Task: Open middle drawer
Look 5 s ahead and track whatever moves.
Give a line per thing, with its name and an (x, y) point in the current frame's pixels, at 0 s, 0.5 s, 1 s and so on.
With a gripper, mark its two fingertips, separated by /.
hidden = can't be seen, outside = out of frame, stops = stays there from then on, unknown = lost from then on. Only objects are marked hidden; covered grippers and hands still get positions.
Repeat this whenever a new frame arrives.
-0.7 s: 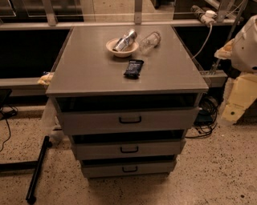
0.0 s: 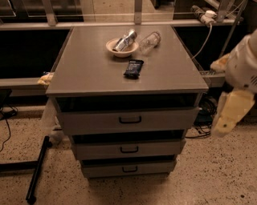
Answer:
robot gripper: (211, 66)/(216, 135) (193, 103)/(197, 164) (182, 125)/(185, 180) (176, 137)/(179, 188) (174, 141)/(179, 193) (166, 140)/(171, 188) (161, 139)/(165, 183) (158, 137)/(162, 179) (155, 135)/(159, 174) (154, 131)/(157, 167) (155, 131)/(158, 168)

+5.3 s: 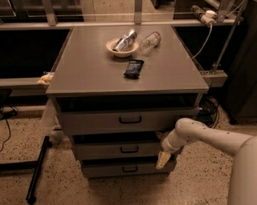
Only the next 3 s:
gray drawer with black handle: (128, 147) (128, 147) (128, 147) (129, 148) (129, 151) (129, 153) (129, 156)
robot gripper: (155, 132)/(158, 168) (157, 134)/(160, 171) (158, 136)/(161, 172) (159, 137)/(162, 174) (162, 139)/(165, 177) (165, 143)/(168, 181) (166, 146)/(170, 184)

